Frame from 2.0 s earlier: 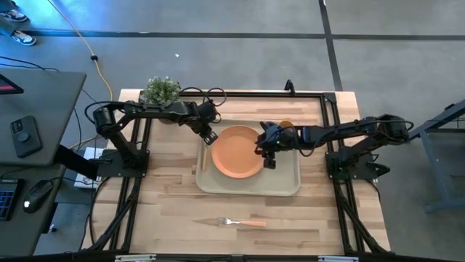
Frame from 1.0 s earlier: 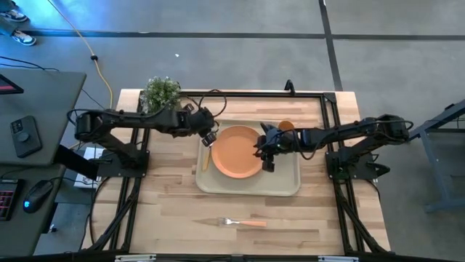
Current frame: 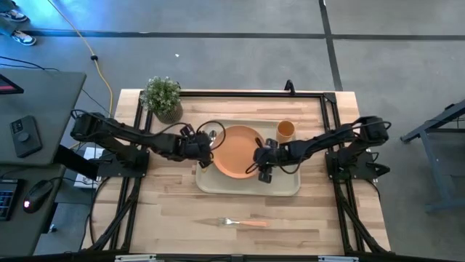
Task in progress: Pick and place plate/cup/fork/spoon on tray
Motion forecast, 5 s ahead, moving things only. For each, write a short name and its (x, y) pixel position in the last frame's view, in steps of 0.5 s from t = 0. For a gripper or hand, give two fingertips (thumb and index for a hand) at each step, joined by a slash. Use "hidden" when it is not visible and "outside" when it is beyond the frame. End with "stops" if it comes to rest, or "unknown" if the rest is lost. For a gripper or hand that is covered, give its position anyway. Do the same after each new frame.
fork with pink handle: (243, 222) (243, 222) (243, 222) (243, 222) (241, 222) (238, 222) (244, 217) (246, 207) (243, 185) (240, 163) (235, 146)
robot's left gripper: (205, 139)/(208, 144) (205, 141)/(208, 147) (203, 143)/(206, 148) (204, 156)/(206, 162) (206, 167)/(209, 173) (205, 169)/(208, 175) (205, 169)/(208, 175) (203, 165)/(206, 171) (196, 151)/(201, 156) (219, 143)/(224, 149) (223, 129)/(228, 137)
robot's right gripper: (256, 166)/(257, 159) (263, 164)/(264, 158) (260, 164)/(261, 158) (251, 199)/(250, 193) (252, 230)/(250, 223) (249, 225)/(247, 217) (254, 218)/(253, 212) (251, 209)/(251, 207) (244, 162)/(245, 160) (244, 149)/(246, 148) (245, 151)/(246, 149)

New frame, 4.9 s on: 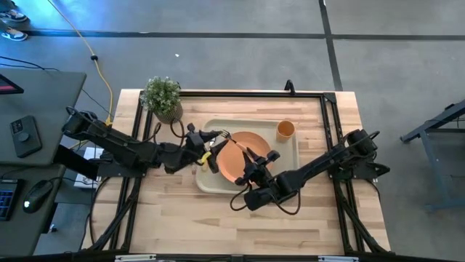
fork with pink handle: (238, 146) (224, 146) (211, 147) (210, 149) (212, 153) (213, 156) (215, 160) stops
robot's left gripper: (223, 132)/(228, 140) (225, 134)/(225, 135) (214, 130)/(214, 130) (211, 133)/(211, 133) (215, 132)/(216, 133) (215, 135)/(216, 138) (217, 129)/(218, 132) (211, 128)/(212, 130) (203, 126)/(204, 129) (198, 131)/(199, 133) (199, 134)/(199, 137)
robot's right gripper: (245, 151)/(246, 149) (243, 152)/(245, 150) (234, 172)/(237, 163) (233, 174)/(235, 165) (234, 169)/(236, 160) (233, 165)/(235, 156) (230, 165)/(231, 156) (222, 183)/(221, 174) (213, 169)/(213, 160) (214, 157)/(214, 148) (243, 139)/(244, 130)

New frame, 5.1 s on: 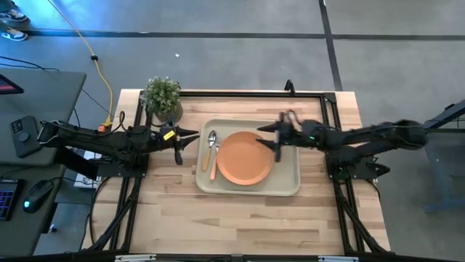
robot's left gripper: (199, 133)/(200, 136) (195, 128)/(196, 130) (183, 121)/(184, 124) (179, 126)/(180, 128) (179, 129)/(179, 131) (182, 132)/(183, 133) (183, 134)/(184, 134) (184, 139)/(184, 139) (185, 143)/(185, 143) (184, 139)/(184, 139) (184, 139)/(184, 139)
robot's right gripper: (254, 139)/(255, 129) (285, 131)/(287, 122) (298, 136)/(299, 126) (299, 138)/(300, 129) (295, 142)/(296, 133) (293, 148)/(292, 139) (292, 151)/(291, 142) (291, 147)/(292, 139) (291, 146)/(292, 137) (292, 144)/(293, 136) (292, 147)/(292, 144)

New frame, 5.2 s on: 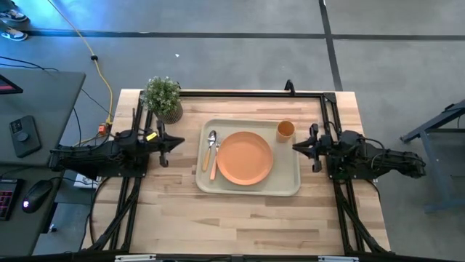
human hand: outside outside outside outside outside outside outside outside outside (11, 205)/(32, 202) (17, 200)/(37, 190)

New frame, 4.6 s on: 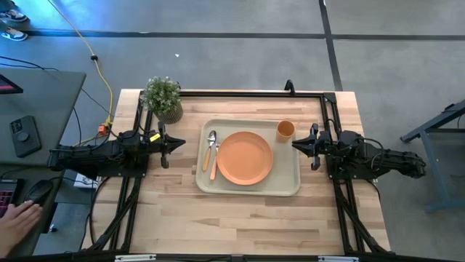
human hand: (11, 205)/(32, 202) (18, 199)/(38, 187) (19, 198)/(36, 185) stops

